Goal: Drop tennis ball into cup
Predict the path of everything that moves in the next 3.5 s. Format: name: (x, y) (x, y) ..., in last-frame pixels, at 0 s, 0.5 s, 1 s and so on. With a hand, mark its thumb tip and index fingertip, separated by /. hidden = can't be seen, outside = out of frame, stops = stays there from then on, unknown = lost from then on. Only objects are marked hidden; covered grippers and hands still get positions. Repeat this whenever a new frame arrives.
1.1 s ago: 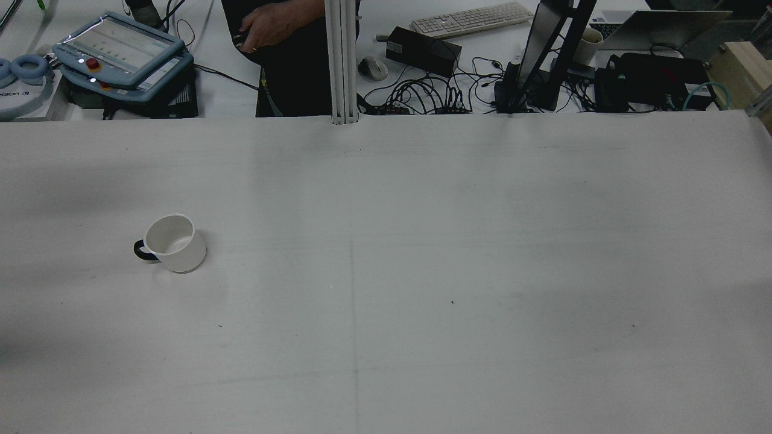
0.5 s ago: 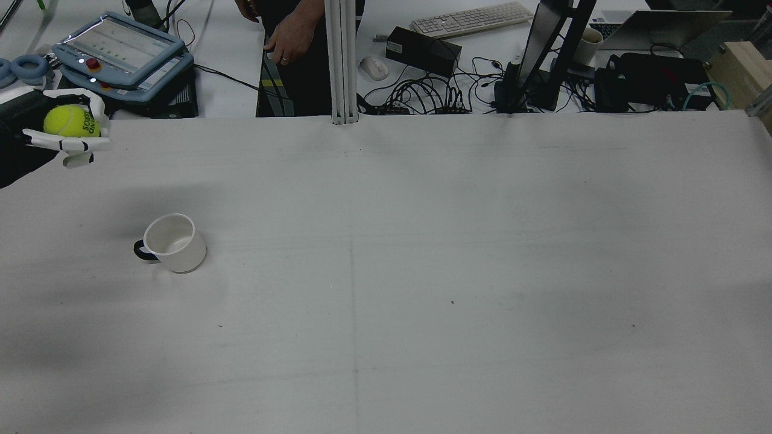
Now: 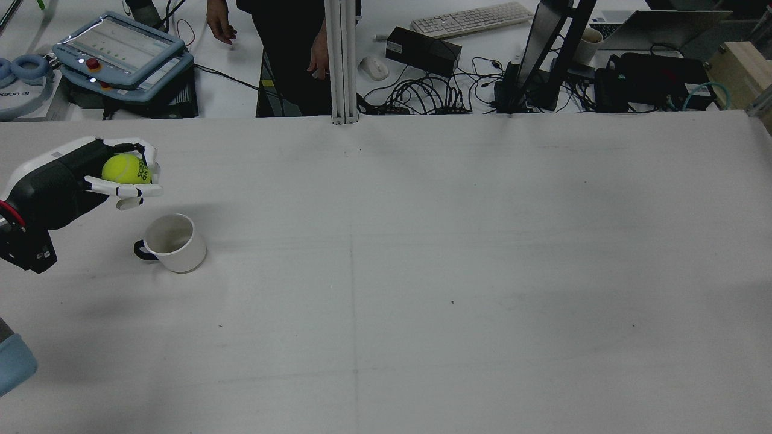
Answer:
yellow tennis ball: (127, 172) (132, 179) (142, 189) (159, 204) (169, 217) (171, 227) (173, 237) (174, 242)
five-fingered robot hand: (159, 189)/(152, 165) (164, 201)/(156, 168) (162, 202)/(158, 162) (157, 196)/(160, 154) (146, 184)/(154, 138) (129, 165)/(140, 114) (112, 146)/(126, 90) (101, 135)/(118, 76)
human hand on the left: (235, 34)/(232, 43) (243, 45)/(242, 54) (242, 49)/(243, 57) (240, 49)/(241, 58) (240, 50)/(241, 59) (242, 52)/(244, 60) stops

